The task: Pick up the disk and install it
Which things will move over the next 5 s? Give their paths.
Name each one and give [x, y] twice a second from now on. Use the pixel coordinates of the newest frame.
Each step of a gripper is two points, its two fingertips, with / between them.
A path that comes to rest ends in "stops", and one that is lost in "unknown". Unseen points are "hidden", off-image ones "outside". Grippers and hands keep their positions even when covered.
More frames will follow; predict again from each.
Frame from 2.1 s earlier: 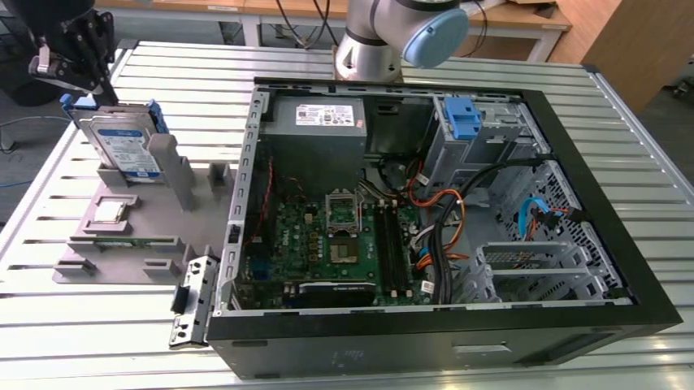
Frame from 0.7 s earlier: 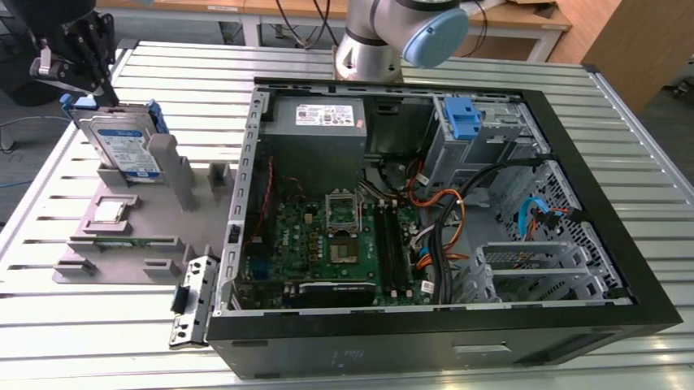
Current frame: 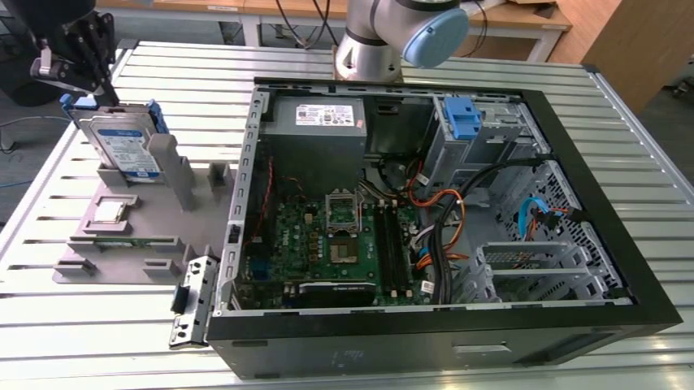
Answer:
gripper: [110, 104]/[110, 104] [110, 104]/[109, 104] [109, 104]/[109, 105] [113, 99]/[106, 110] [116, 91]/[100, 116] [118, 92]/[102, 118] [119, 95]/[104, 120] [121, 98]/[107, 124] [122, 102]/[108, 127] stops

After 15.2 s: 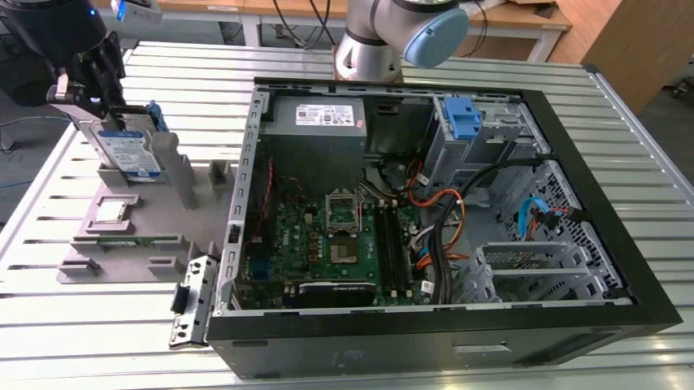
hard disk in blue caddy: [126, 141] [126, 141] [126, 140] [126, 140] [124, 136] [121, 131] [118, 126] [115, 120] [110, 111] [105, 102] [100, 92]
gripper: [122, 116]/[116, 129] [122, 115]/[116, 128] [122, 115]/[116, 128] [122, 114]/[115, 128] [121, 113]/[115, 126] [118, 108]/[112, 121] [115, 102]/[108, 115] [110, 93]/[103, 106] [105, 83]/[98, 96] [100, 73]/[92, 86] [93, 60]/[85, 73]

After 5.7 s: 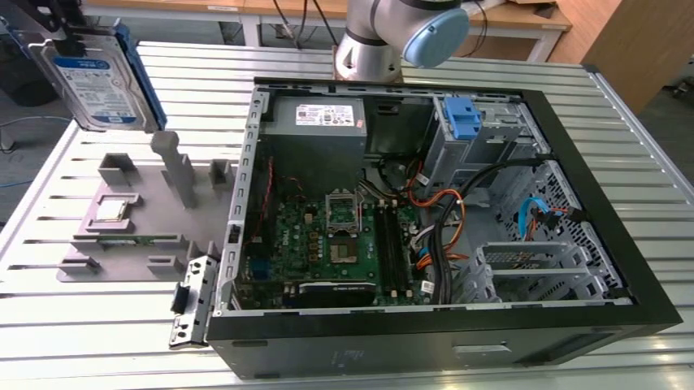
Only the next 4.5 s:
hard disk in blue caddy: [93, 78] [87, 64] [81, 52] [76, 40] [71, 29] [67, 20] [65, 15] [64, 11] [69, 11] [73, 11]
gripper: [83, 41]/[74, 55] [75, 26]/[66, 40] [66, 9]/[56, 23] outside/[46, 5] outside outside outside outside outside outside

